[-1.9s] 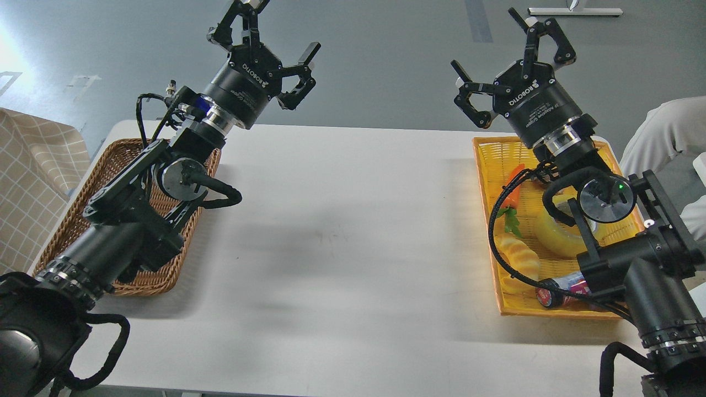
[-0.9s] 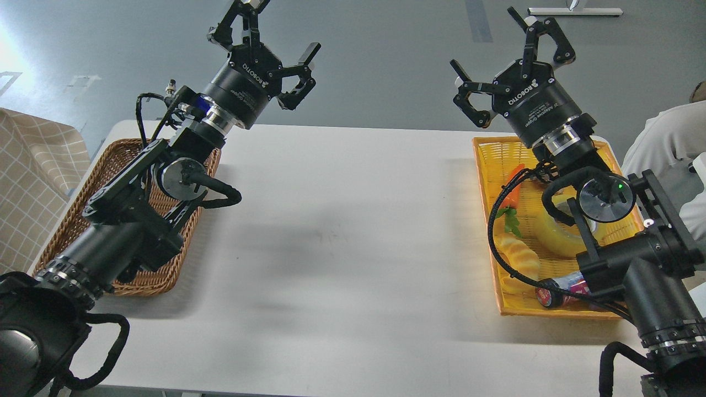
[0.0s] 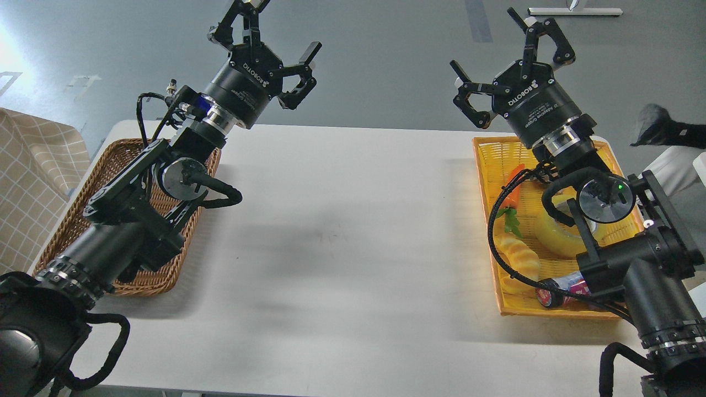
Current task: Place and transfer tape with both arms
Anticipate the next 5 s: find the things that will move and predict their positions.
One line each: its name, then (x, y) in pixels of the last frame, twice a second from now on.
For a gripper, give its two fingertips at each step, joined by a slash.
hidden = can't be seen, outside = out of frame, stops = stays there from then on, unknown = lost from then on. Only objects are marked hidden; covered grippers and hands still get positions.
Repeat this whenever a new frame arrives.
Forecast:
robot's right gripper: (511, 10)/(457, 57) (511, 8)/(457, 56) (509, 8)/(456, 56) (511, 5)/(457, 53) (510, 6)/(457, 54) (466, 42)/(435, 97) (439, 92)/(451, 137) (494, 117)/(528, 140) (553, 135)/(596, 146) (583, 203)/(630, 204) (582, 216)/(626, 217)

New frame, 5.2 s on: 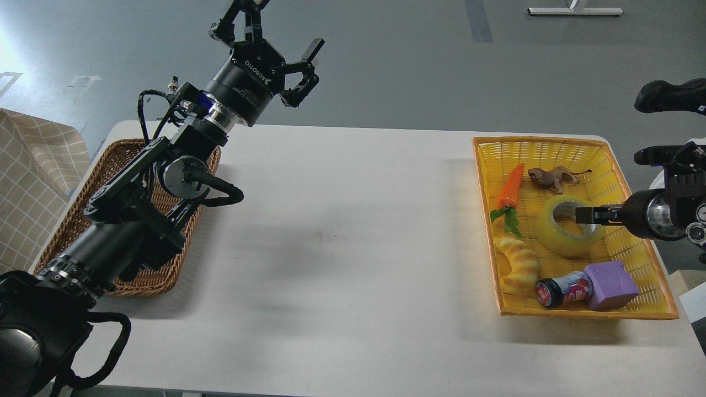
yellow tape roll: (570, 226) (570, 226) (570, 226) (569, 225) (566, 217) (577, 161) (540, 107) (432, 140) (378, 175) (371, 194) (367, 206)
robot's right gripper: (578, 217)/(619, 217) (581, 216)/(613, 217) (577, 218)/(605, 219) (576, 227)/(597, 228) (585, 221)/(585, 221) (603, 165)/(603, 165) (563, 105)/(563, 105) (450, 133)/(450, 133) (379, 175)/(379, 175) (397, 180)/(397, 180) (384, 195)/(384, 195)

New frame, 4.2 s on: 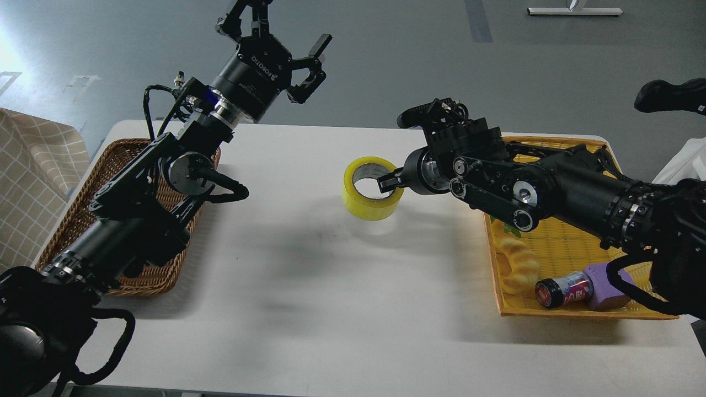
yellow tape roll: (373, 189) (369, 200) (365, 211) (362, 220) (364, 224) (368, 229) (370, 231) stops
robot's right gripper: (391, 182)/(391, 182) (393, 185)/(393, 185) (373, 205)/(373, 205) (380, 211)/(380, 211) (382, 213)/(382, 213) (384, 218)/(384, 218) (387, 222)/(389, 221) (380, 226)/(399, 218) (371, 225)/(405, 211) (345, 205)/(382, 189) (338, 156)/(381, 143)

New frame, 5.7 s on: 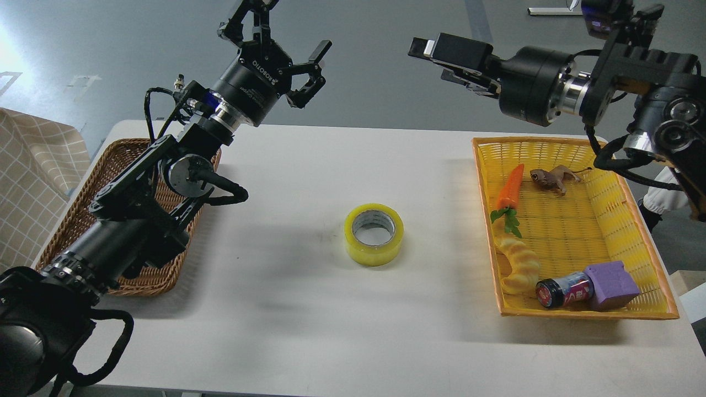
robot's left gripper: outside/(324, 39) outside/(323, 43) outside/(323, 45) outside/(322, 48) outside/(322, 49) (310, 11)/(333, 62) (352, 37)/(347, 75) (368, 117)/(341, 125) (356, 147)/(324, 137) (372, 155)/(338, 143) (370, 180)/(335, 164)
robot's right gripper: (414, 46)/(442, 72) outside/(506, 24) outside/(541, 9) outside/(517, 6) outside/(512, 12) outside/(507, 22) outside/(499, 29) outside/(499, 36) stops

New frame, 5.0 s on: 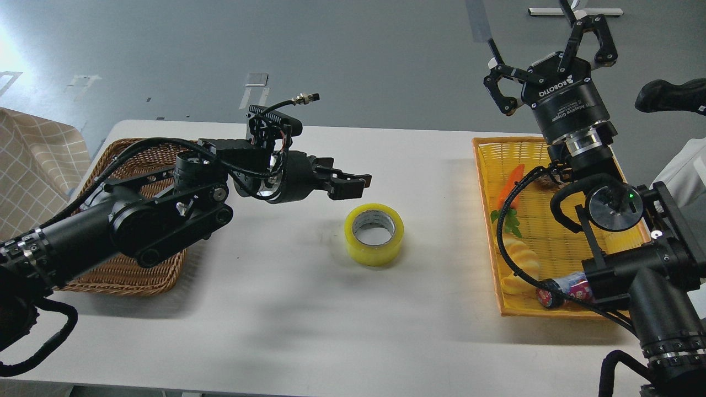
yellow tape roll: (374, 234) (374, 234) (374, 234) (374, 234) (374, 234) (374, 233) (373, 224) (333, 174) (242, 146) (173, 146) (153, 184)
robot's left gripper: (369, 180)/(335, 164) (378, 204)/(343, 187) (380, 219)/(345, 201) (377, 218)/(342, 201) (370, 225)/(336, 209) (359, 223)/(359, 223) (364, 209)/(364, 209) (317, 153)/(317, 153) (213, 125)/(213, 125) (150, 132)/(150, 132) (133, 171)/(133, 171)
robot's right gripper: outside/(497, 37) outside/(497, 38) (559, 5)/(494, 42) (556, 9)/(492, 45) (555, 10)/(492, 46) (552, 15)/(490, 50) (551, 17)/(489, 52) (552, 16)/(489, 51) (551, 17)/(489, 51) (549, 18)/(487, 53) (549, 24)/(487, 57)

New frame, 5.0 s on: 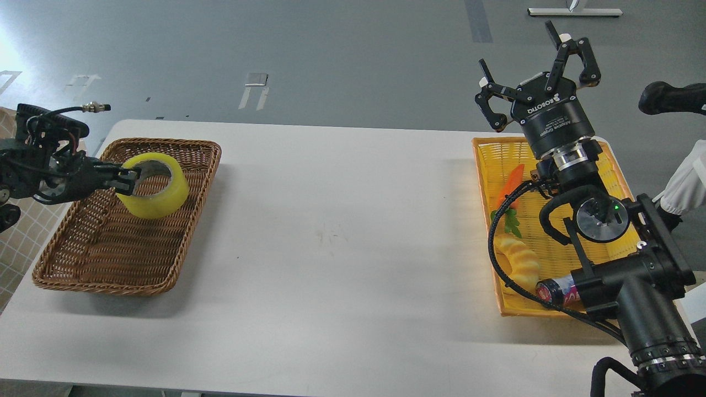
yellow tape roll: (152, 185) (141, 201) (134, 213) (131, 219) stops
robot's left gripper: (133, 172)/(133, 172) (115, 190)/(115, 190) (109, 204)/(109, 204) (124, 209)/(96, 203) (134, 180)/(103, 176) (183, 48)/(154, 60) outside/(266, 4) outside/(313, 29) outside/(313, 36) outside/(309, 26) outside/(302, 26)
robot's right gripper: (549, 24)/(487, 58) (547, 28)/(487, 62) (546, 29)/(485, 63) (547, 29)/(486, 62) (547, 29)/(486, 63) (549, 26)/(488, 59) (559, 19)/(496, 54) outside/(517, 32) outside/(501, 32) outside/(479, 40) outside/(475, 41)

